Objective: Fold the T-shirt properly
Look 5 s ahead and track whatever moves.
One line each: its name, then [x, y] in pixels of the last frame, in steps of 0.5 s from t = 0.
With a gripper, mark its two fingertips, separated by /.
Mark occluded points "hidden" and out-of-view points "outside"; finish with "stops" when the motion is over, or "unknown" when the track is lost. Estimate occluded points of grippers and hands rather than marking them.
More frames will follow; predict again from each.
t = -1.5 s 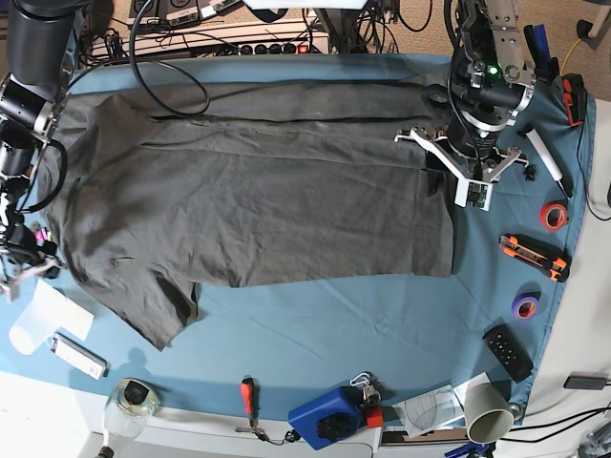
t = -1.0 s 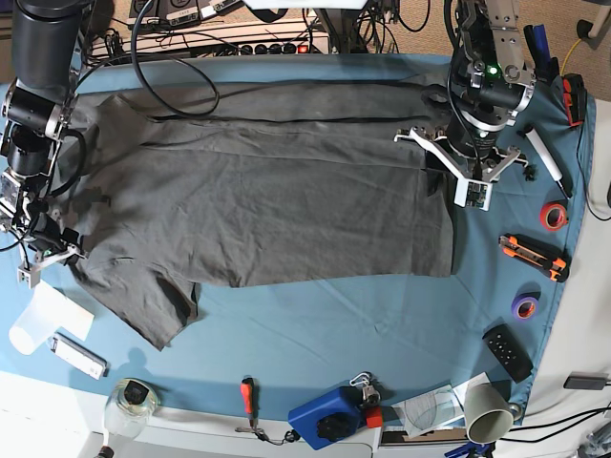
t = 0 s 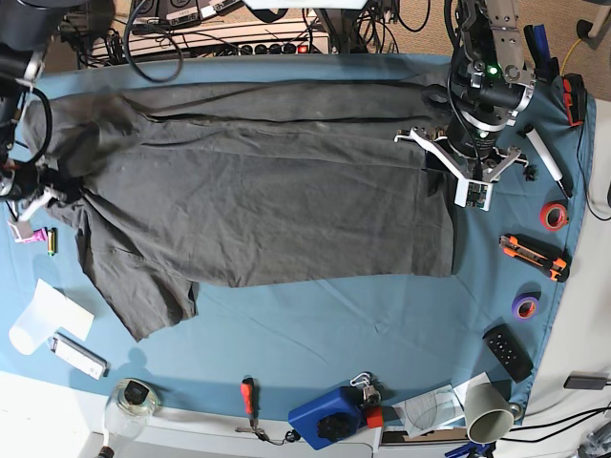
robot's left gripper: [449, 200]/[430, 197] [449, 200]/[430, 197] [449, 200]/[429, 197] [446, 201]/[426, 197] [446, 201]/[426, 197] [446, 201]/[426, 197] [446, 201]/[426, 197] [445, 203]/[425, 199] [451, 246]/[423, 242] [452, 274]/[430, 273] [450, 268]/[428, 267]
robot's right gripper: [83, 190]/[83, 190] [40, 209]/[40, 209] [29, 222]/[19, 214] [84, 247]/[68, 243] [98, 235]/[87, 230] [103, 216]/[102, 216] [103, 177]/[102, 177] [66, 214]/[58, 211] [43, 248]/[33, 244] [40, 249]/[29, 245] [51, 247]/[38, 243]

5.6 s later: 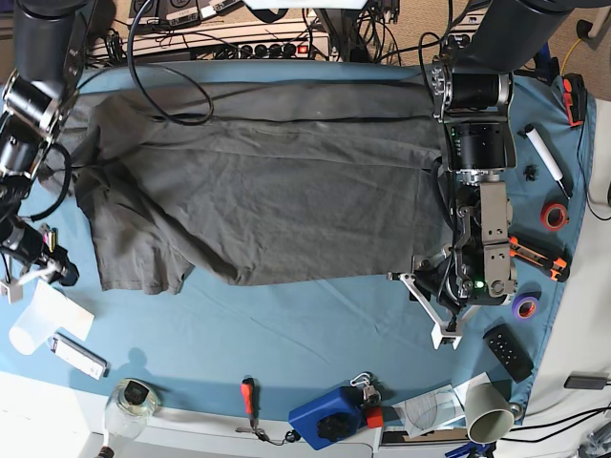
robot's left gripper: [435, 289]/[414, 287] [429, 286]/[408, 284] [428, 276]/[407, 275] [428, 268]/[407, 267] [454, 270]/[433, 268] [436, 262]/[432, 261] [435, 257]/[433, 257] [422, 264]/[420, 263] [424, 266]/[422, 266] [419, 271]/[418, 271] [417, 257]/[415, 257]
robot's right gripper: [80, 274]/[68, 267] [91, 259]/[80, 250] [119, 260]/[108, 252] [132, 262]/[123, 254] [133, 261]/[123, 253] [131, 257]/[127, 254] [119, 255]/[118, 255] [84, 291]/[83, 290] [73, 306]/[72, 306] [66, 300]/[65, 299] [66, 289]/[65, 288]

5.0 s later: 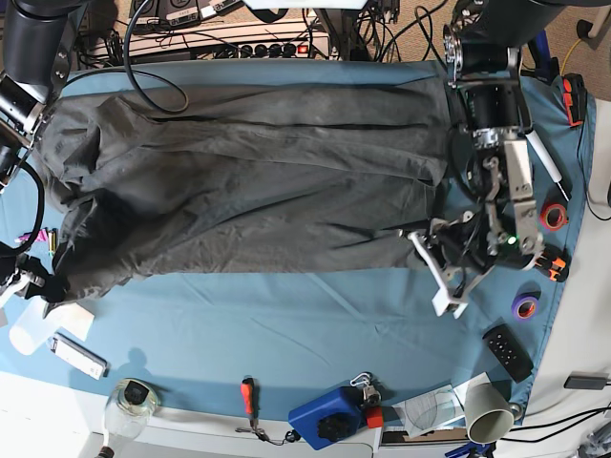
dark grey T-shirt: [237, 181] [236, 179] [231, 162] [232, 154] [230, 151] [230, 147] [229, 141] stops
robot's left gripper: [417, 257]/[415, 257] [436, 246]/[434, 246] [439, 222]/[437, 222] [439, 207]/[438, 207] [440, 193]/[438, 192] [439, 166]/[437, 165] [437, 158]/[435, 157] [437, 135]/[435, 134] [437, 125]/[435, 124] [448, 131]/[422, 119] [448, 144]/[418, 129]
robot's right gripper: [66, 289]/[65, 288] [68, 285]/[67, 284] [55, 255]/[53, 255] [51, 225]/[50, 224] [53, 229]/[51, 229] [60, 199]/[59, 199] [22, 198]/[21, 197] [46, 159]/[46, 158] [58, 129]/[57, 128] [59, 131]/[56, 129] [17, 147]/[13, 144]

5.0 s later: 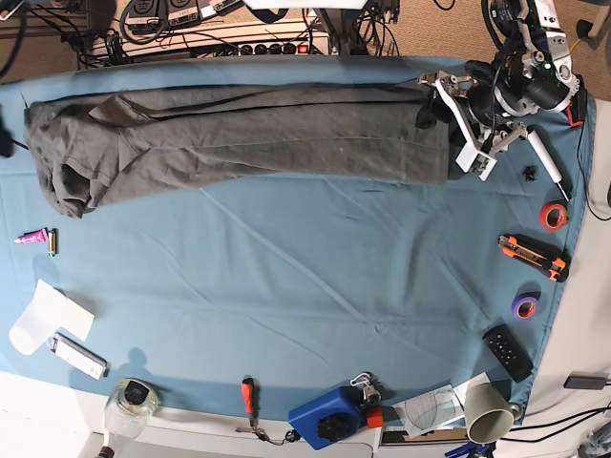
dark grey T-shirt: [227, 138] [227, 138] [227, 138] [221, 136] [202, 138] [184, 140] [172, 141] [169, 142] stops
robot's left gripper: [448, 144]/[418, 129] [447, 149]/[416, 143] [435, 135]/[412, 134] [412, 126]/[408, 125] [354, 149]/[351, 147] [233, 152]/[230, 149] [199, 152]/[197, 149] [174, 153]/[173, 150] [168, 154]/[160, 135] [207, 177]/[206, 176] [221, 149]/[220, 148]
robot's right gripper: [17, 147]/[13, 144] outside [37, 156]/[32, 154] [38, 169]/[33, 167] [57, 165]/[52, 162] [57, 157]/[51, 154] stops

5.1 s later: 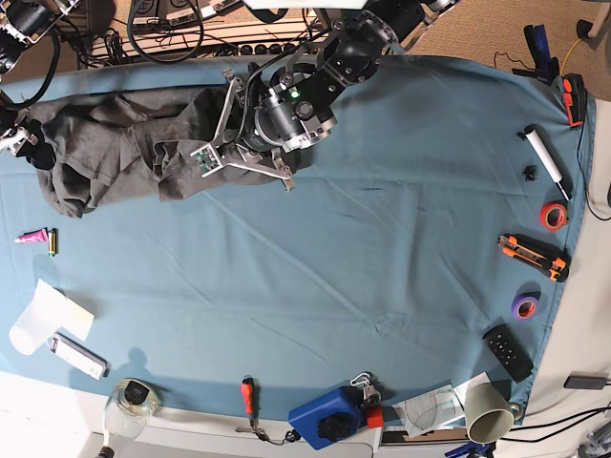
robot's left gripper: [226, 142]/[225, 141] [191, 114]/[191, 113] [180, 121]/[179, 120] [240, 189]/[239, 189] [335, 210]/[334, 210] [364, 163]/[363, 163] [365, 142]/[364, 141] stops
robot's right gripper: [57, 158]/[51, 155] [57, 158]/[51, 155] [57, 158]/[51, 155] [56, 160]/[50, 157] [53, 165]/[47, 162] [24, 178]/[18, 175] [23, 174]/[10, 169] [42, 179]/[30, 171] [68, 167]/[54, 161] [88, 161]/[86, 160] [56, 215]/[54, 214]

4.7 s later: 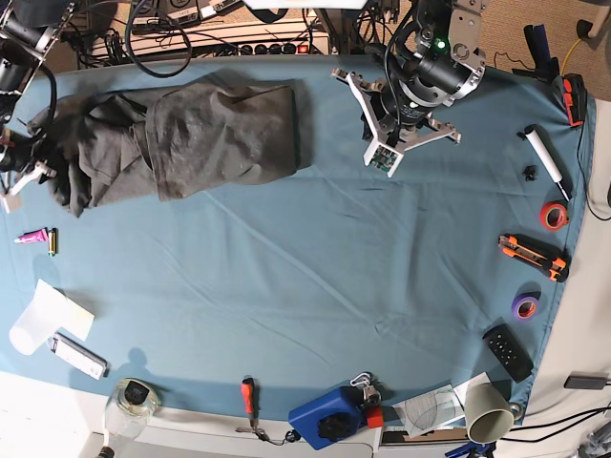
dark grey T-shirt: [169, 141] [158, 161] [173, 158] [188, 155] [209, 153] [212, 150] [211, 151] [209, 152] [208, 153] [232, 139] [235, 130]
robot's left gripper: [364, 142]/[364, 141] [365, 141]/[364, 140] [394, 124]/[393, 123] [398, 107]/[397, 106] [396, 114]/[395, 113] [397, 120]/[396, 119] stops
robot's right gripper: [79, 168]/[77, 167] [66, 210]/[65, 210] [109, 219]/[108, 218] [141, 196]/[139, 197] [226, 161]/[224, 163] [231, 148]/[228, 152] [245, 150]/[239, 162] [161, 211]/[149, 220] [133, 206]/[133, 206] [210, 176]/[209, 176] [187, 188]/[187, 189]

